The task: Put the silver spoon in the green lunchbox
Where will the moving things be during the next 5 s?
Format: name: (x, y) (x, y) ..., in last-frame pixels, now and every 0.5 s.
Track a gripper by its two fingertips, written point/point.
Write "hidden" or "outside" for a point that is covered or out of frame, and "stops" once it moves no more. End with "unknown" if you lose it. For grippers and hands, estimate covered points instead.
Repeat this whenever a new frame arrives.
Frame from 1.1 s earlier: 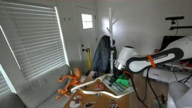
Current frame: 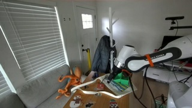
silver spoon: (103, 80) (103, 80) (103, 80) (103, 80) (103, 80) (103, 80) (103, 80) (104, 78) (111, 75) (115, 75) (119, 76)
gripper: (113, 79)/(108, 83) (111, 73)/(106, 76) (112, 74)/(106, 75) (112, 75)/(105, 76) (111, 79)/(104, 77) (109, 80)/(103, 78) (107, 80)/(104, 79) (106, 76)/(105, 76) (112, 73)/(111, 73) (123, 74)/(123, 74) (125, 74)/(124, 74)

